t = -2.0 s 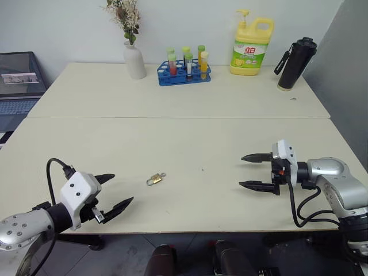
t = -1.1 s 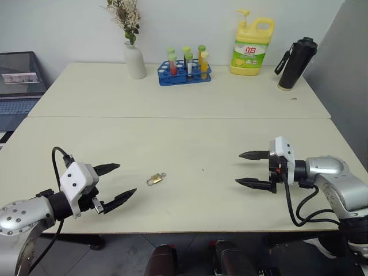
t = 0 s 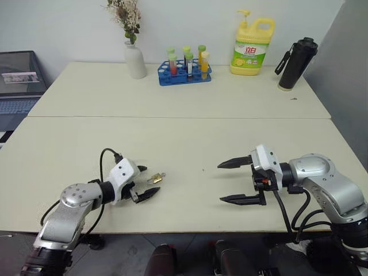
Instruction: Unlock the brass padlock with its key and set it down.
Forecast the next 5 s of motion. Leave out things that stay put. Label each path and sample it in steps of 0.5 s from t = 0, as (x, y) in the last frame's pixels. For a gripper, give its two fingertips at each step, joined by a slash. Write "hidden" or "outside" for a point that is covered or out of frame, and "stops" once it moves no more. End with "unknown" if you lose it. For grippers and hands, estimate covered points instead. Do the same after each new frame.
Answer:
brass padlock: (155, 179) (155, 179) (168, 173) (185, 165) (201, 157) stops
small metal key: (163, 175) (163, 175) (177, 170) (194, 164) (212, 158) (213, 154) (212, 155) stops
left gripper: (147, 168)/(160, 187) (154, 167)/(163, 183) (171, 166)/(175, 177) (190, 159)/(191, 169) (208, 152)/(206, 161) (209, 149)/(207, 158) (208, 149)/(206, 158) stops
right gripper: (217, 167)/(220, 198) (217, 165)/(219, 197) (221, 160)/(219, 189) (226, 155)/(221, 180) (231, 150)/(222, 171) (219, 150)/(213, 168) (214, 152)/(211, 164) (212, 153)/(210, 159) stops

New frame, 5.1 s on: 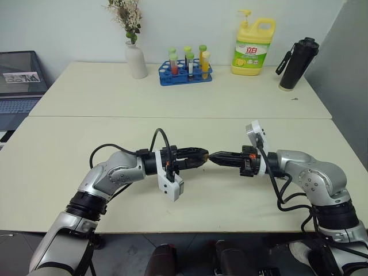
brass padlock: (201, 156) (201, 157) (202, 159) (201, 159) (200, 157) (201, 156) (201, 155) (201, 155) (201, 154) (201, 149) (204, 148)
left gripper: (208, 152)/(206, 160) (208, 152)/(206, 161) (209, 155)/(207, 163) (208, 155)/(206, 163) (206, 152)/(204, 161) (207, 152)/(205, 160) (208, 151)/(205, 160) (207, 151)/(205, 160) (207, 150)/(205, 161) (196, 145)/(195, 163) (182, 123)/(183, 126)
right gripper: (209, 155)/(209, 158) (209, 156)/(208, 159) (210, 160)/(210, 162) (209, 159)/(209, 160) (220, 154)/(217, 168) (209, 151)/(204, 164) (205, 154)/(202, 160) (204, 154)/(202, 159) (204, 154)/(202, 158) (202, 151)/(201, 155) (206, 148)/(204, 152)

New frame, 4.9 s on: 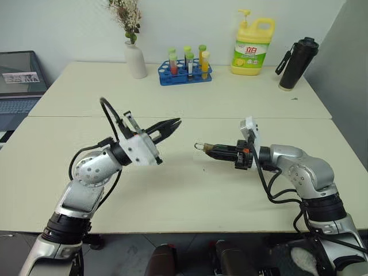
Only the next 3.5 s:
brass padlock: (205, 147) (203, 150) (203, 152) (204, 152) (204, 153) (205, 155) (209, 161) (209, 168)
left gripper: (179, 118)/(181, 121) (191, 142)/(193, 144) (196, 149)/(198, 153) (201, 156)/(203, 159) (202, 150)/(203, 153) (197, 148)/(198, 154) (179, 154)/(181, 174) (183, 157)/(183, 186)
right gripper: (206, 148)/(205, 152) (205, 150)/(204, 154) (206, 151)/(204, 156) (206, 152)/(205, 157) (206, 153)/(205, 159) (208, 155)/(206, 162) (211, 162)/(209, 168) (211, 170)/(209, 174)

